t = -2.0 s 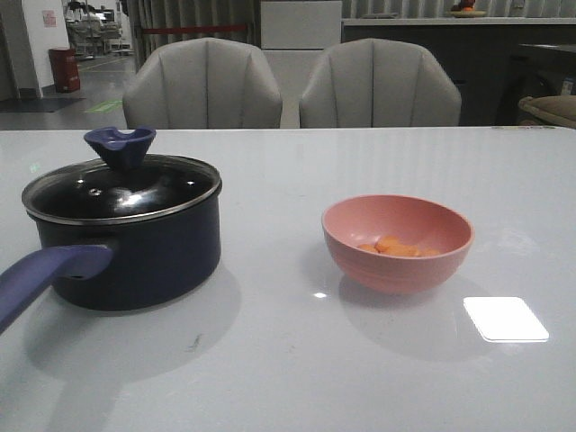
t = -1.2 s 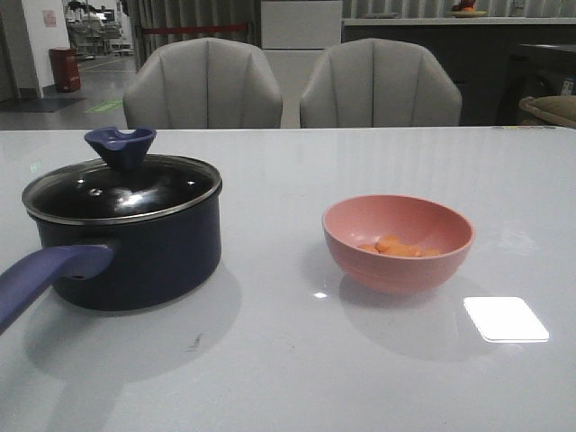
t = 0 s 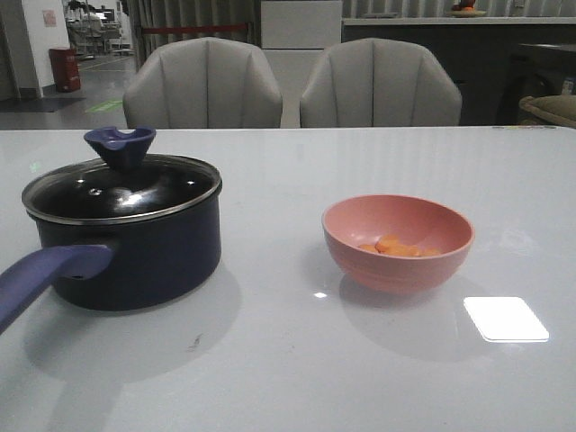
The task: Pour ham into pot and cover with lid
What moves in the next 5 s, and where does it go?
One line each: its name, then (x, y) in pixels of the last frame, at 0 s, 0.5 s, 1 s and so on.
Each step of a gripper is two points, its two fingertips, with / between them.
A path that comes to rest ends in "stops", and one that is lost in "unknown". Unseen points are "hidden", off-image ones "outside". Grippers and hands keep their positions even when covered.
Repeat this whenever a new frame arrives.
glass lid with blue knob: (121, 183) (121, 183) (121, 183) (121, 183) (121, 183) (121, 183) (85, 113) hidden (2, 254) (2, 255) (7, 248)
robot's left gripper: outside outside outside (150, 94)/(211, 87) (152, 148)/(212, 146) (162, 151)/(205, 149) (127, 86)/(171, 84) outside outside outside outside

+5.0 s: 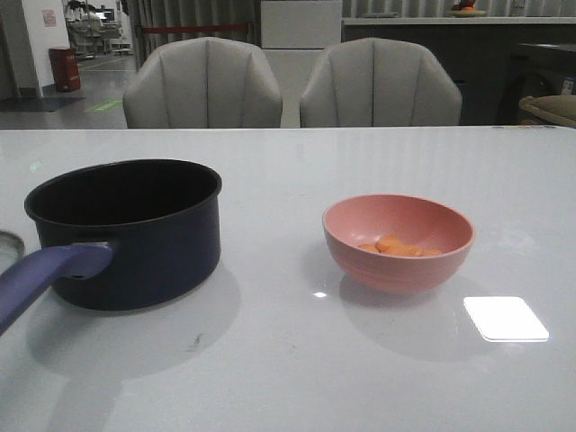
pink bowl: (398, 242) (398, 242) (398, 242) (398, 242) (398, 242) (398, 242) (398, 242) (396, 239) (390, 229) (332, 166) (207, 102)
orange ham slices: (397, 249) (397, 249) (397, 249) (397, 249) (397, 249) (397, 249) (397, 249) (394, 246) (388, 237) (332, 175) (210, 122)
robot's left gripper: outside outside/(19, 62) outside outside outside stops
robot's right gripper: outside outside outside outside outside outside outside (443, 195)/(491, 198) (432, 224)/(450, 225) (391, 165)/(407, 167) (239, 96)/(255, 97)

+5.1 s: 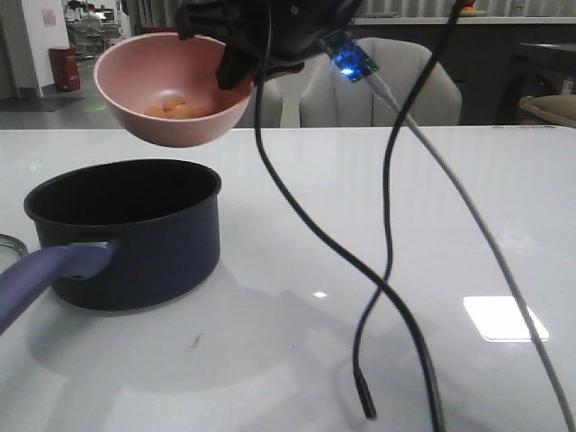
pink bowl: (174, 88) (143, 100) (131, 105) (124, 108) (196, 128) (328, 161) (385, 216) (387, 252) (390, 259) stops
orange ham slices: (177, 111) (162, 145) hidden hidden hidden hidden hidden hidden hidden hidden hidden
robot's right gripper: (223, 79)/(239, 80) (184, 58)/(200, 51) (143, 78)/(152, 59) (173, 69)/(191, 63) (193, 94)/(211, 94) (391, 128)/(408, 129) (426, 194)/(444, 194) (424, 245)/(449, 244) (420, 176)/(470, 173) (538, 11)/outside outside

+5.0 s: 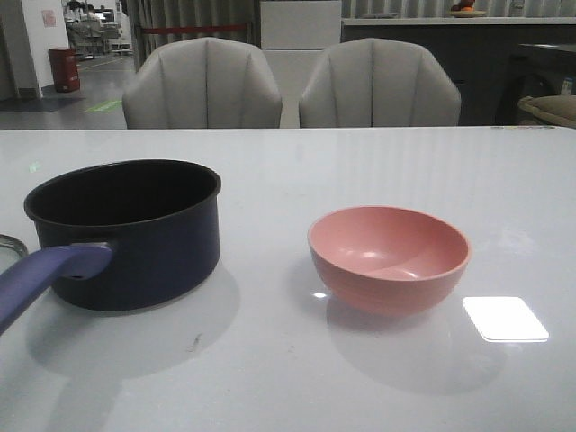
glass lid with blue knob: (9, 250) (9, 250) (9, 250) (9, 250) (9, 250) (10, 250) (11, 249) (33, 200) (61, 140) (106, 156) (115, 175)
robot's left gripper: outside outside outside outside outside outside/(12, 240) outside/(4, 254) outside/(10, 181) (72, 88)/(118, 88) (150, 144)/(191, 146) (153, 156)/(194, 158)

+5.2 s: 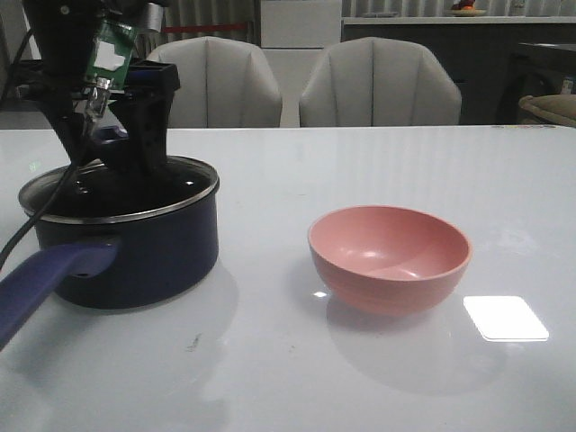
robot's left gripper: (151, 161)/(197, 163) (159, 115)/(206, 116) outside outside outside outside outside outside outside outside outside

